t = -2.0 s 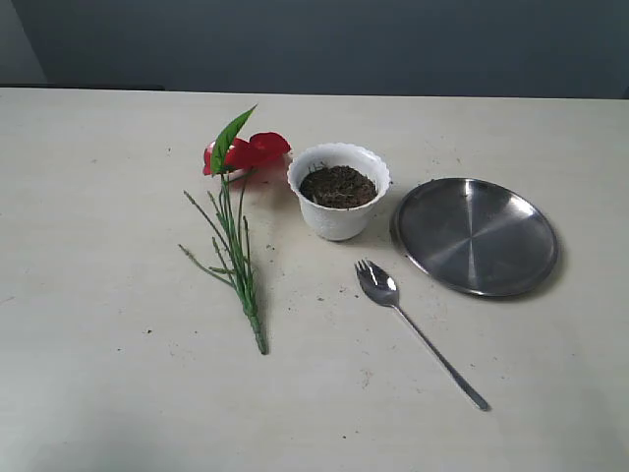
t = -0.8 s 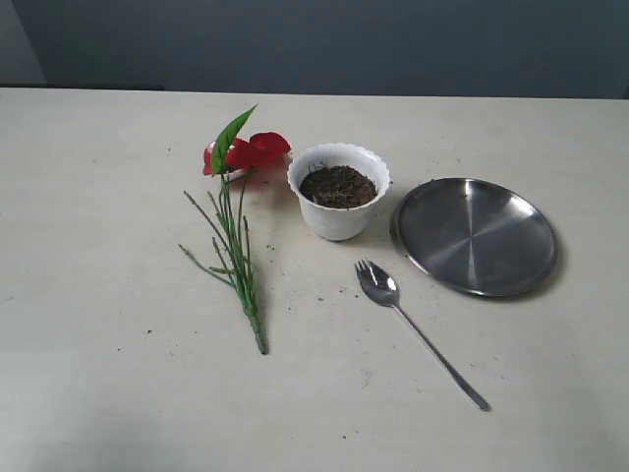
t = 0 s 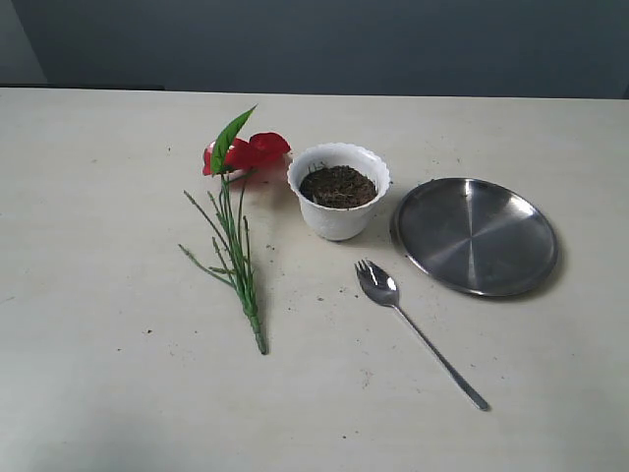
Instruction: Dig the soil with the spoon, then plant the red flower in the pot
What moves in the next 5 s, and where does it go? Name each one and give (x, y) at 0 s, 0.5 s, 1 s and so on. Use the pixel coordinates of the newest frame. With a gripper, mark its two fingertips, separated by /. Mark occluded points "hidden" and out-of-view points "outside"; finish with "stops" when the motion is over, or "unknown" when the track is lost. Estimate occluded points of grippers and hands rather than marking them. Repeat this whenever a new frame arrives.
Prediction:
robot's right gripper: outside outside outside (541, 69)/(541, 69) (455, 200)/(455, 200) (411, 260)/(411, 260) (416, 294)/(416, 293) (398, 305)/(418, 292) (398, 323)/(418, 311) (405, 339)/(424, 327) (396, 333)/(416, 322)

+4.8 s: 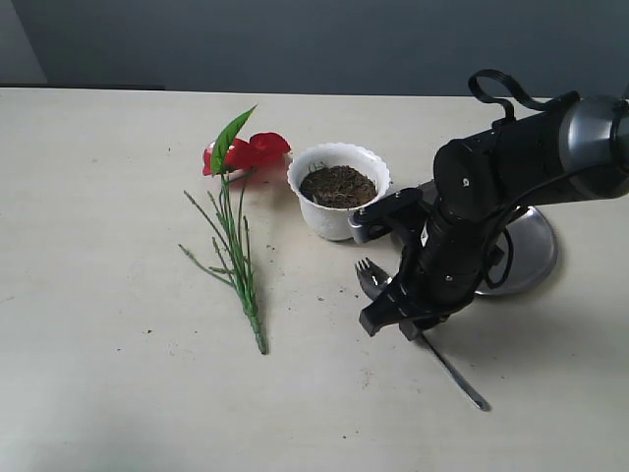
metal spork spoon: (420, 332) (420, 332) (420, 332) (420, 332) (420, 332) (420, 332) (420, 332) (421, 332) (425, 335) (439, 250) (439, 179)
robot's right gripper: (401, 338)/(421, 326) (394, 331)/(414, 320) (394, 331)/(414, 320) (396, 332)/(416, 321) (398, 334)/(418, 323) (400, 345)/(420, 333) (402, 347)/(422, 336) (405, 346)/(420, 338) (413, 343)/(415, 341) (433, 252)/(435, 249) (431, 186)/(432, 183)

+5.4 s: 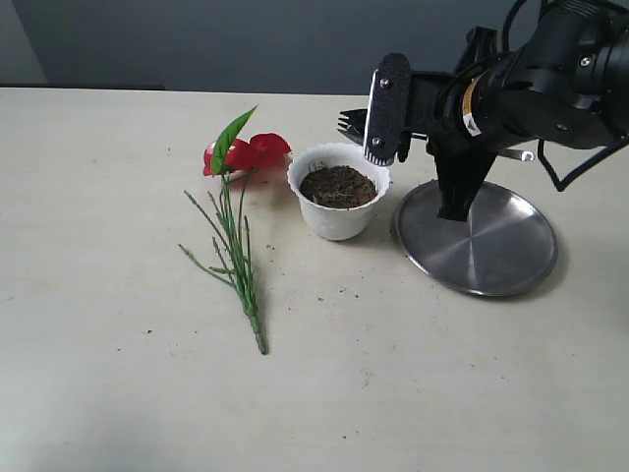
metal spork spoon: (433, 137) (429, 130) (429, 130) (421, 120) (428, 107) (439, 93) (445, 83) (404, 78) (364, 80) (341, 94) (331, 110)
robot's right gripper: (433, 144)/(434, 140) (430, 135)/(430, 132) (429, 135)/(430, 131) (422, 128)/(423, 124) (447, 89)/(446, 85) (482, 19)/(478, 17) (451, 70)/(447, 70) (416, 37)/(412, 37) (360, 63)/(357, 63) (345, 91)/(342, 92) (333, 98)/(330, 98)

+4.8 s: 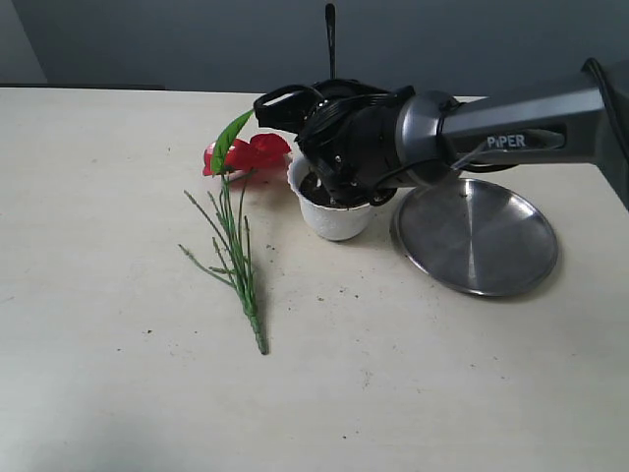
metal spork spoon: (330, 103) (332, 117) (333, 119) (334, 117) (334, 115) (331, 116) (339, 101) (340, 103) (337, 118) (335, 125) (340, 109)
robot's right gripper: (332, 95)/(329, 95) (334, 110)/(331, 110) (334, 114)/(331, 114) (334, 111)/(331, 111) (339, 111)/(335, 111) (337, 114)/(334, 114) (338, 96)/(335, 96) (335, 96)/(332, 97) (335, 117)/(332, 117) (336, 123)/(333, 123) (342, 104)/(339, 104)

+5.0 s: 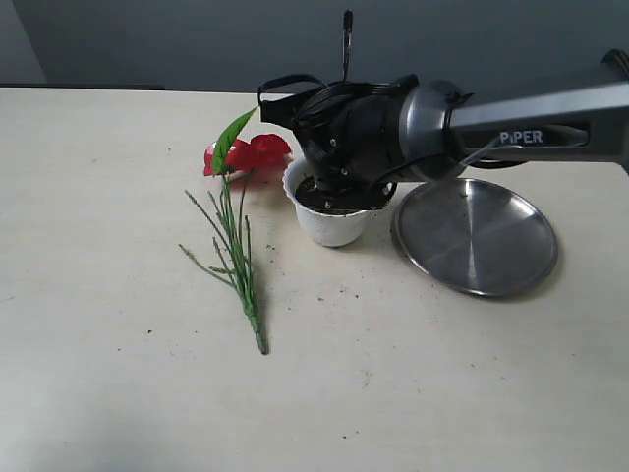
metal spork spoon: (340, 109) (337, 97) (333, 100) (329, 115) (325, 124) (326, 112) (320, 98) (318, 113) (320, 127) (326, 140) (322, 116)
white pot with soil: (334, 197) (334, 197) (334, 197) (334, 197) (333, 198) (326, 203) (323, 206) (323, 206) (323, 206) (328, 210) (328, 210)
robot's right gripper: (342, 104)/(339, 104) (342, 90)/(339, 90) (330, 101)/(327, 101) (329, 104)/(326, 104) (327, 123)/(324, 123) (323, 124)/(320, 124) (315, 92)/(312, 93) (320, 109)/(317, 109) (325, 123)/(322, 123) (331, 139)/(328, 139) (326, 115)/(323, 115)

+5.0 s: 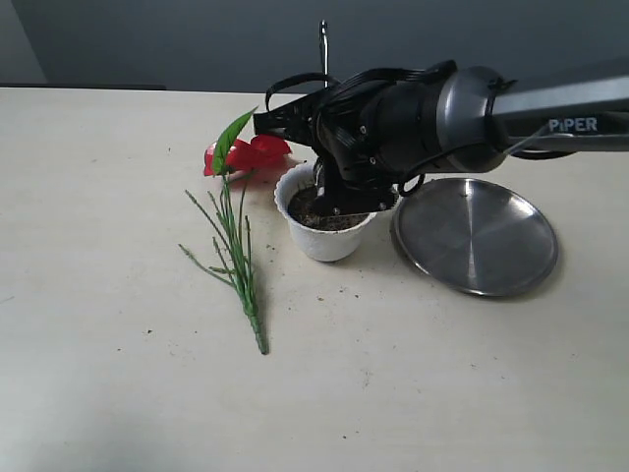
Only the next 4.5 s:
metal spork spoon: (322, 116) (314, 104) (322, 123) (323, 107) (323, 83) (339, 97) (354, 110) hidden hidden hidden
robot's right gripper: (326, 115)/(323, 115) (317, 102)/(314, 103) (325, 134)/(322, 134) (323, 86)/(320, 85) (325, 89)/(322, 88) (371, 99)/(368, 97) (385, 128)/(384, 125) (408, 157)/(408, 154) (407, 172)/(406, 169) (401, 172)/(401, 169)

